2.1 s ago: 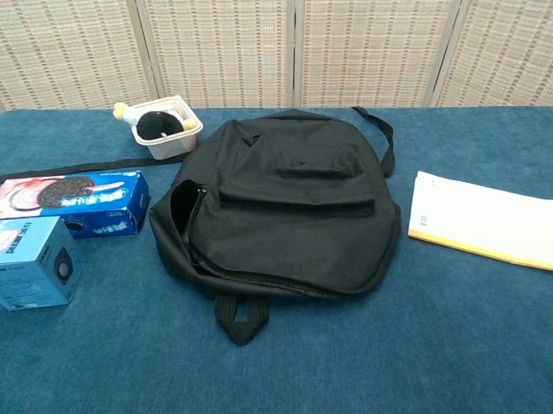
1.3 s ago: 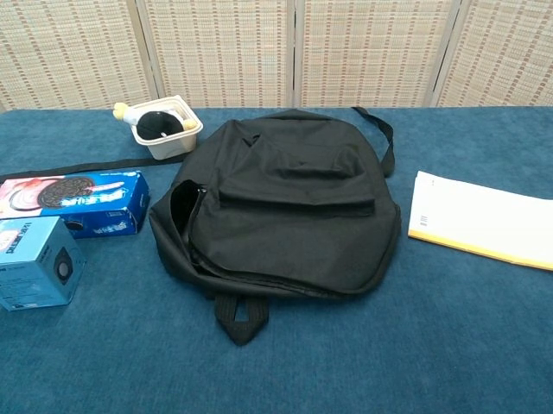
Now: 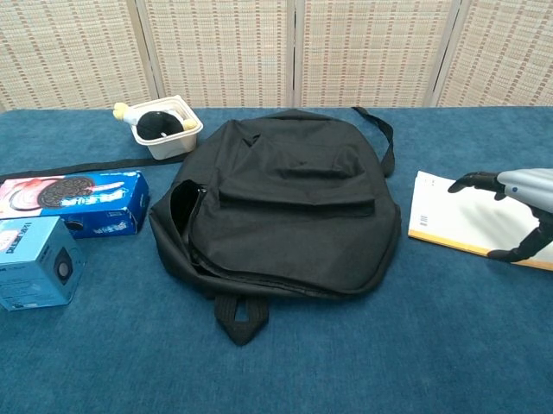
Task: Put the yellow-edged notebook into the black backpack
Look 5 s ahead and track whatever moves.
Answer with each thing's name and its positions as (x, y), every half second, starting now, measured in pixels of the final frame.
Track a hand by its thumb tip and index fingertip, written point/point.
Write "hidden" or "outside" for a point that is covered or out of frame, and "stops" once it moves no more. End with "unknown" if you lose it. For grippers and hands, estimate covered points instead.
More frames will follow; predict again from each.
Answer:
yellow-edged notebook: (494, 220) (494, 220) (494, 208) (493, 181) (493, 170) (497, 161) (503, 153) (515, 138) (508, 142) (497, 138) (505, 102)
right robot hand: (488, 254)/(448, 191) (483, 260)/(445, 198) (484, 239)/(451, 191) (487, 195)/(456, 162) (501, 167)/(485, 155) (509, 156)/(500, 146) (517, 152)/(518, 137) (521, 140)/(524, 125) (506, 142)/(503, 126) (500, 139)/(491, 121) (524, 104)/(513, 84)

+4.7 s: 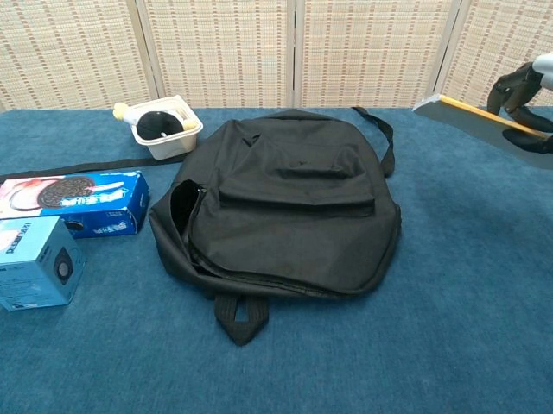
yellow-edged notebook: (496, 131) (512, 83) (515, 83) (515, 86) (518, 87) (518, 88) (518, 87) (514, 76) (494, 76) (446, 97) (389, 149)
black backpack: (279, 210) (279, 210) (279, 210) (279, 210) (279, 210) (279, 210) (279, 210) (279, 209) (278, 208) (276, 204) (278, 194)
left robot hand: outside (10, 179)/(67, 101) (134, 223)/(192, 164) (189, 249)/(251, 190) (203, 263)/(263, 204) (213, 252)/(254, 209) (222, 238)/(244, 212) (231, 210)/(234, 197) (237, 169)/(238, 155) (247, 129)/(244, 116) (249, 115)/(241, 105)
right robot hand: (503, 133)/(493, 115) (538, 85)/(526, 64) (542, 86)/(531, 66) (539, 91)/(528, 69) (545, 94)/(535, 72) (545, 95)/(535, 73) (546, 93)/(536, 71) (550, 82)/(537, 55) (532, 79)/(512, 40) (488, 105)/(456, 50) (423, 159)/(385, 118)

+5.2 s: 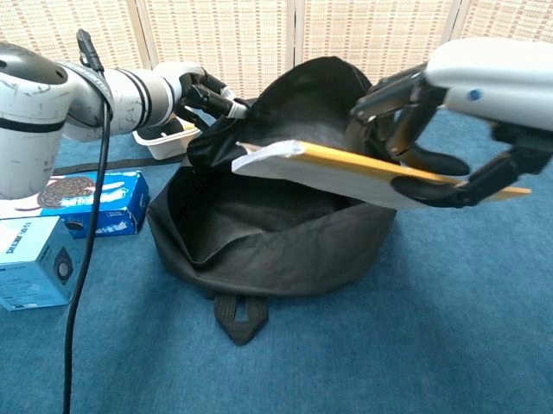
yellow-edged notebook: (367, 175) (320, 191) (315, 193) (312, 201) (309, 203) (309, 202) (308, 203) hidden hidden hidden hidden
black backpack: (278, 190) (278, 192) (278, 192) (278, 192) (278, 189) (278, 188) (278, 196) (278, 204) stops
left robot hand: (247, 112)/(238, 102) (250, 115)/(241, 103) (246, 116)/(237, 104) (243, 116)/(235, 104) (238, 114)/(228, 102) (233, 112)/(223, 99) (227, 125)/(221, 111) (220, 142)/(221, 111) (157, 137)/(166, 86) (84, 123)/(97, 59) outside
right robot hand: (391, 183)/(354, 154) (320, 202)/(296, 184) (313, 209)/(293, 191) (309, 218)/(292, 198) (312, 223)/(285, 188) (316, 230)/(264, 160) (347, 242)/(268, 151) (440, 228)/(350, 120) (517, 215)/(455, 97) (551, 216)/(531, 96) outside

